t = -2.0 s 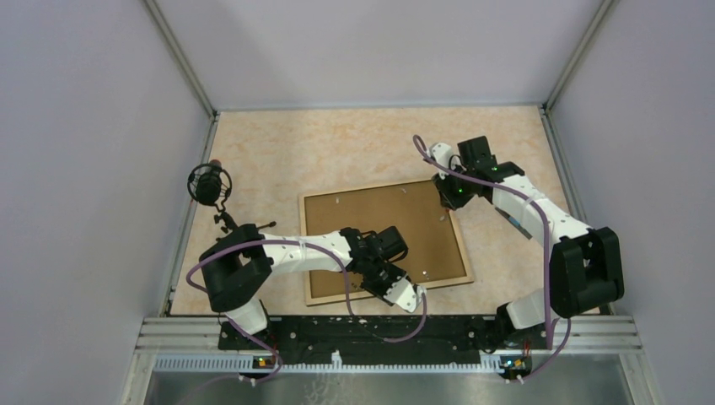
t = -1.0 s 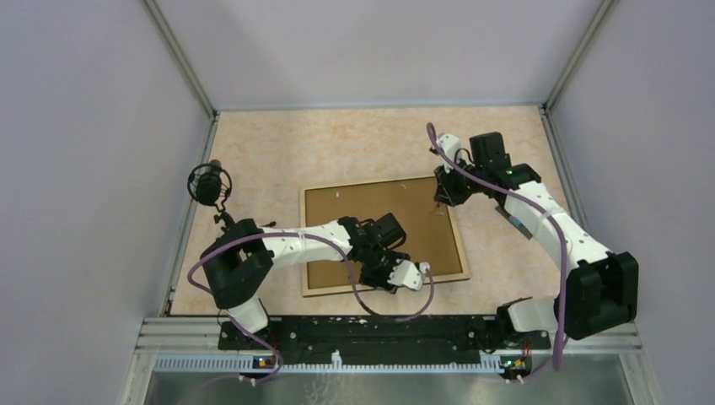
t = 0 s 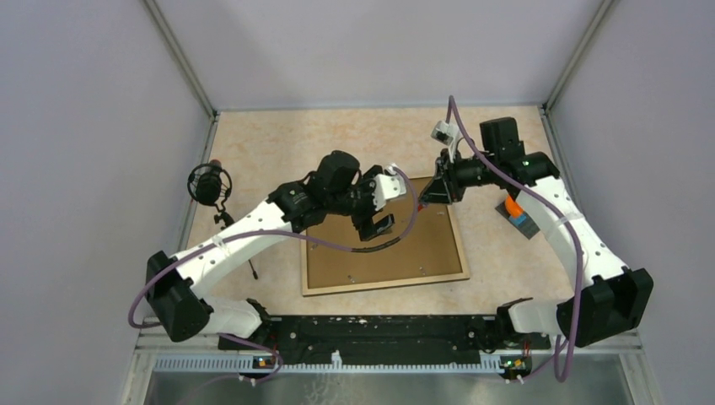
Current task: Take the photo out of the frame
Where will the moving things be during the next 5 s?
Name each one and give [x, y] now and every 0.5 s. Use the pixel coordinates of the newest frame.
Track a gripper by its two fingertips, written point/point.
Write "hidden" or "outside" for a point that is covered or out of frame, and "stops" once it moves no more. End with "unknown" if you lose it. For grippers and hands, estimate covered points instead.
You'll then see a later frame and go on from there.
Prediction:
blue-handled screwdriver: [425, 202] [420, 205] [416, 205] [385, 182] [319, 170] [291, 170] [283, 170] stops
robot's left gripper: [384, 199]/[391, 230] [413, 217]/[415, 231] [414, 220]/[414, 220] [390, 209]/[391, 210] [322, 175]/[323, 175] [291, 174]/[292, 174] [282, 177]/[283, 178] [278, 177]/[284, 178] [274, 175]/[288, 177] [292, 174]/[307, 180] [358, 218]/[364, 235]
robot's right gripper: [418, 199]/[420, 196] [412, 204]/[413, 201] [412, 202]/[413, 199] [430, 183]/[439, 176] [438, 191]/[451, 184] [438, 201]/[451, 193] stops

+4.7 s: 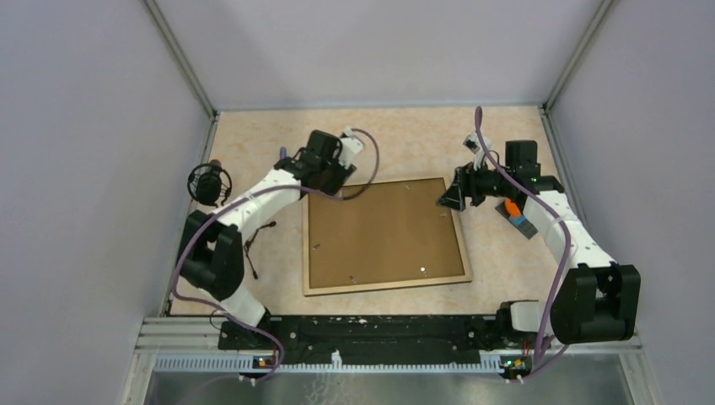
picture frame: [383, 235] [383, 235] [383, 235] [387, 217] [390, 204] [390, 201] [390, 199] [389, 195] [388, 192] stops
brown backing board: [383, 235] [383, 235] [383, 235] [387, 217] [390, 204] [390, 200] [390, 198] [389, 194] [388, 191] stops
robot's left gripper: [323, 175]/[336, 187] [369, 254]/[370, 271] [379, 285]/[378, 296] [384, 279]/[384, 279] [392, 248]/[392, 248] [392, 246]/[392, 246] [393, 242]/[393, 242] [393, 238]/[393, 238] [400, 215]/[405, 240] [394, 212]/[396, 233] [388, 217]/[389, 222]
robot's right gripper: [437, 201]/[451, 192] [442, 198]/[456, 190] [447, 197]/[461, 190] [449, 195]/[464, 189] [469, 186]/[486, 191] [467, 199]/[482, 207] [461, 207]/[472, 218] [461, 210]/[465, 216] stops

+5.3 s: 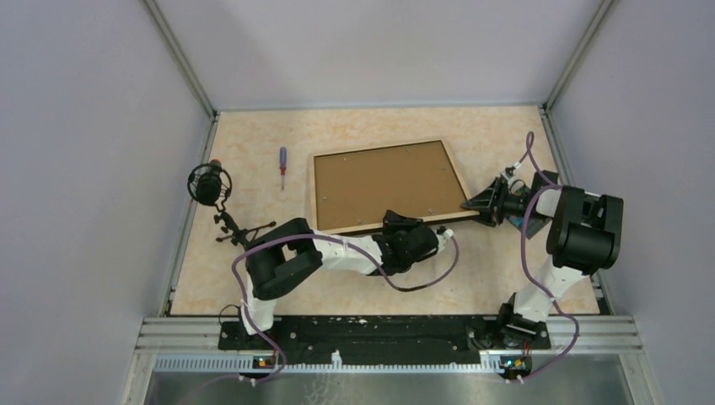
picture frame: [388, 188] [394, 181] [402, 179] [400, 176] [395, 186] [390, 190] stops
brown backing board: [388, 186] [394, 179] [401, 177] [400, 175] [395, 185] [390, 188] stops
robot's left gripper: [389, 213]/[389, 219] [396, 193]/[397, 200] [403, 181]/[405, 189] [397, 178]/[399, 186] [391, 191]/[392, 199] [391, 196]/[391, 204] [389, 197]/[390, 206] [350, 194]/[353, 211] [342, 199]/[342, 207] stops
robot's right gripper: [462, 205]/[464, 214] [487, 176]/[492, 184] [500, 173]/[502, 181] [499, 176]/[504, 180] [491, 187]/[512, 159] [464, 207]/[475, 175] [465, 200]/[467, 190] [467, 204]/[469, 194] [466, 209]/[472, 186] [433, 217]/[432, 187] [425, 198]/[425, 192]

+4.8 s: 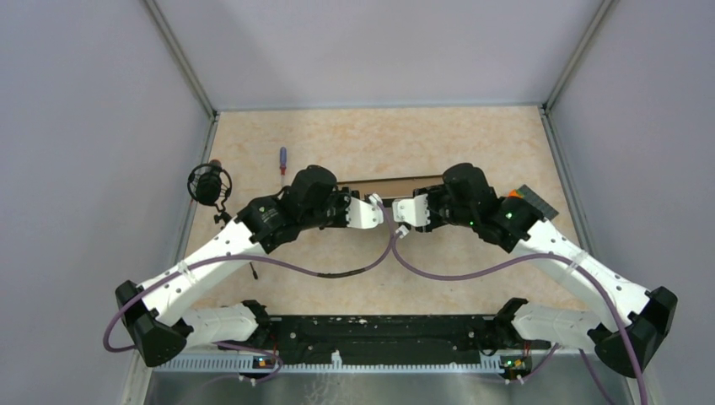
picture frame: [390, 190] [391, 192] [397, 175] [445, 127] [431, 139] [408, 177] [402, 193] [399, 200] stops
landscape photo: hidden hidden [397, 178] [444, 129] [430, 139] [408, 177] [402, 193] [399, 200] stops
robot's left gripper: [347, 200]/[347, 208] [340, 190]/[346, 217] [315, 141]/[339, 180] [321, 158]/[342, 196] [331, 168]/[348, 203] [332, 188]/[348, 221] [332, 198]/[348, 228] [341, 200]/[357, 228] [343, 203]/[359, 231] [347, 212]/[357, 241] [360, 231]/[364, 260]
robot's right gripper: [425, 206]/[424, 191] [426, 198]/[426, 191] [432, 182]/[434, 176] [465, 137]/[469, 133] [458, 141]/[460, 143] [445, 175]/[445, 179] [436, 207]/[437, 210] [436, 217]/[439, 219] [431, 227]/[438, 232] [437, 219]/[456, 227] [445, 216]/[458, 218]

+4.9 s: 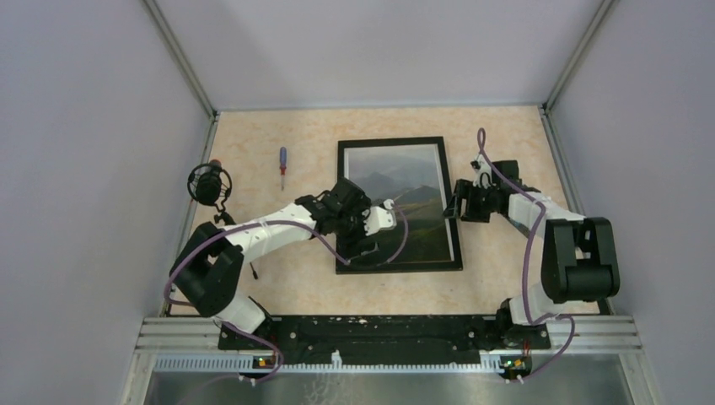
picture frame: [398, 205] [391, 209] [387, 213] [389, 211] [384, 202] [383, 197] [383, 195] [383, 194] [384, 192] [385, 186] [386, 174]
robot's left gripper: [357, 226]/[362, 256] [362, 252]/[362, 272] [362, 265]/[359, 295] [360, 272]/[360, 280] [358, 265]/[359, 271] [358, 256]/[359, 262] [361, 250]/[362, 263] [361, 244]/[362, 273] [362, 246]/[362, 271] [361, 240]/[362, 259] [361, 227]/[364, 246]
robot's right gripper: [443, 216]/[461, 218] [442, 222]/[447, 222] [439, 224]/[444, 225] [440, 226]/[446, 227] [445, 210]/[462, 214] [445, 206]/[461, 208] stops

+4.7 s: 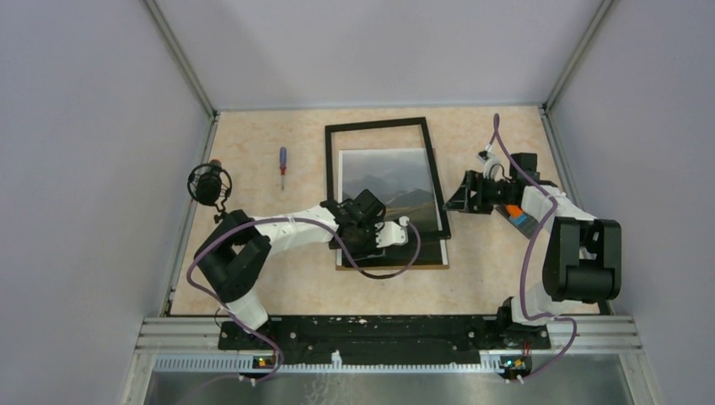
picture frame: [385, 182] [387, 173] [387, 173] [387, 173] [387, 173] [387, 173] [387, 172] stops
robot's left gripper: [361, 239]/[362, 256] [360, 222]/[364, 247] [345, 246]/[342, 269] [344, 252]/[341, 269] [348, 251]/[345, 267] [350, 245]/[348, 259] [350, 243]/[347, 264] [348, 242]/[344, 262] [347, 241]/[345, 258] [347, 237]/[346, 249] [347, 244]/[347, 247]
robot's right gripper: [444, 207]/[458, 209] [444, 208]/[457, 209] [418, 231]/[426, 224] [401, 245]/[405, 241] [400, 245]/[404, 241] [403, 243]/[410, 232] [408, 248]/[414, 233] [408, 249]/[414, 234] [413, 251]/[419, 233] stops

